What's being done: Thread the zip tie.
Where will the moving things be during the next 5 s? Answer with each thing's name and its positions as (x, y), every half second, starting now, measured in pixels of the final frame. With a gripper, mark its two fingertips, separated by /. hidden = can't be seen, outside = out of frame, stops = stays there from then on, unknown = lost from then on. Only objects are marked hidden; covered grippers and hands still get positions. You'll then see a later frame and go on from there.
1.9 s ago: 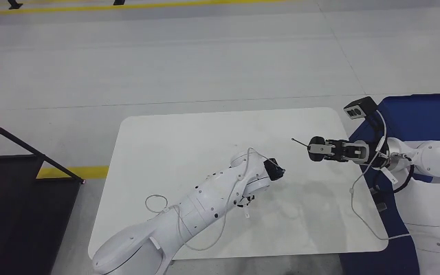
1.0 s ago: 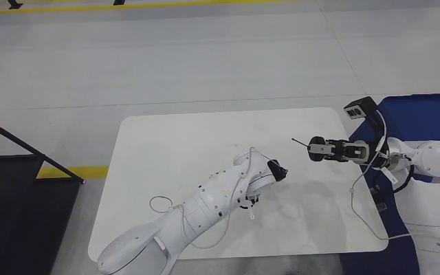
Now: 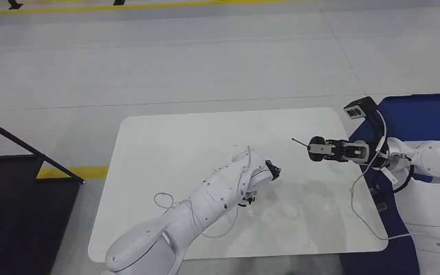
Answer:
robot's left gripper: (242, 192)/(246, 199) (243, 196)/(244, 197) (248, 192)/(248, 193) (248, 189)/(248, 190) (240, 197)/(241, 197) (238, 194)/(243, 202) (238, 193)/(243, 200) (238, 192)/(243, 199) (238, 191)/(243, 198) (237, 193)/(241, 200) (234, 192)/(239, 199)

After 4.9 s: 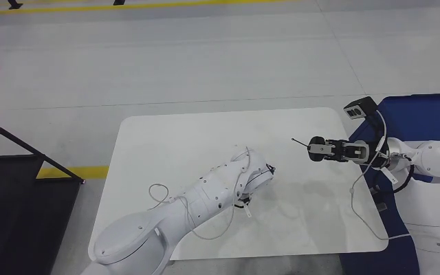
black zip tie: (311, 148) (311, 148) (311, 148) (311, 148) (311, 148) (319, 143) (333, 133) stops
robot's left gripper: (235, 191)/(240, 199) (233, 195)/(237, 201) (238, 197)/(238, 197) (247, 184)/(248, 184) (245, 187)/(245, 188) (258, 183)/(258, 183) (273, 182)/(273, 182) (273, 182)/(273, 182) (271, 195)/(271, 195) (262, 190)/(262, 190) (243, 193)/(244, 193)
robot's right gripper: (307, 148)/(307, 148) (307, 148)/(307, 148) (307, 148)/(307, 148) (307, 148)/(307, 148) (307, 148)/(307, 148) (307, 148)/(307, 148) (329, 133)/(329, 133) stops

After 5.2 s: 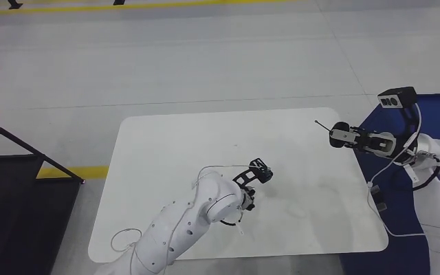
robot's left gripper: (251, 197)/(252, 198) (253, 198)/(253, 198) (254, 197)/(254, 197) (248, 193)/(255, 201) (244, 184)/(255, 196) (225, 169)/(246, 201) (237, 171)/(253, 212) (232, 165)/(250, 205) (253, 164)/(249, 207) (260, 171)/(251, 214) (259, 170)/(244, 204)

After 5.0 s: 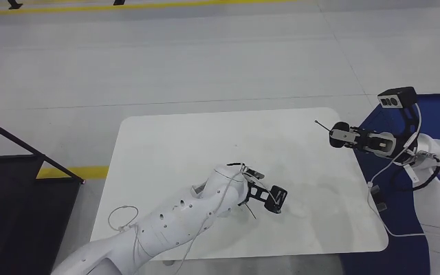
black zip tie: (245, 203) (245, 203) (245, 203) (245, 203) (245, 203) (245, 203) (245, 203) (245, 203) (247, 204) (249, 203) (258, 200)
robot's left gripper: (259, 170)/(244, 204) (260, 168)/(243, 206) (260, 168)/(243, 206) (269, 175)/(248, 214) (249, 186)/(239, 202) (252, 189)/(242, 206) (256, 189)/(247, 204) (248, 188)/(241, 202) (249, 191)/(242, 205) (248, 196)/(245, 204) (256, 198)/(256, 198)

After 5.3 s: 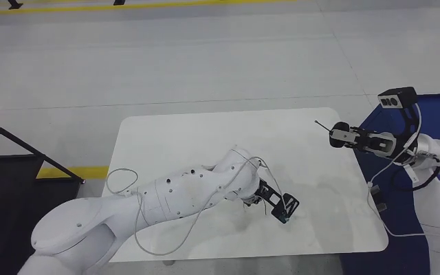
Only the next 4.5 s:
black zip tie: (333, 133) (334, 132) (342, 130) (315, 156) (292, 169) (293, 169) (298, 172) (306, 170) (298, 171) (298, 181)
black zip tie: (263, 199) (269, 179) (266, 158) (265, 154) (272, 151) (271, 152) (261, 154) (264, 160) (265, 165) (268, 174)
robot's left gripper: (261, 197)/(261, 198) (263, 155)/(263, 155) (258, 142)/(258, 142) (255, 134)/(255, 134) (264, 132)/(264, 132) (267, 132)/(266, 132) (252, 130)/(252, 130) (260, 141)/(259, 141) (264, 146)/(263, 146) (257, 149)/(256, 149)
robot's right gripper: (329, 133)/(329, 133) (338, 131)/(338, 132) (344, 126)/(344, 127) (312, 158)/(312, 158) (289, 169)/(289, 169) (286, 166)/(286, 166) (293, 173)/(293, 173) (307, 168)/(307, 169) (292, 172)/(292, 172) (302, 190)/(302, 191)

